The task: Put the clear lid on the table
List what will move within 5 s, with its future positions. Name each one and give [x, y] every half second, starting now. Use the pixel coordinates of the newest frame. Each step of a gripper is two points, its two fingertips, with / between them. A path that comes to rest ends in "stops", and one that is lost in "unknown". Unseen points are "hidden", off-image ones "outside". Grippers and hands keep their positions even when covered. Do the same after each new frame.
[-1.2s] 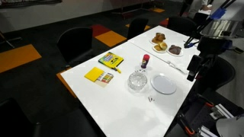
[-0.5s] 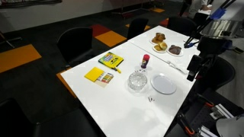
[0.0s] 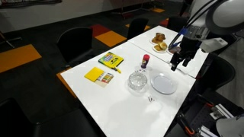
gripper: [183, 65]/[173, 70] [164, 60]/[156, 64] [155, 63]/[148, 68] [152, 63]/[145, 68] [149, 65]/[141, 71] [146, 67]/[137, 72] [144, 70]/[135, 75] [143, 72]/[135, 77] [140, 74]/[137, 76] [138, 73]/[136, 74] [137, 73]/[136, 73]

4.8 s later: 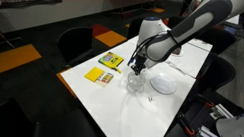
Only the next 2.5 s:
clear glass lid: [136, 78] [135, 74] [140, 63] [141, 63] [137, 65] [136, 65]
purple bottle with red cap: [145, 61] [145, 61] [146, 61] [151, 61] stops
gripper: [138, 73]/[136, 74] [136, 69]/[134, 69] [142, 57]/[141, 57] [143, 57]/[142, 58] [138, 60]/[137, 61] [135, 56]/[130, 58]

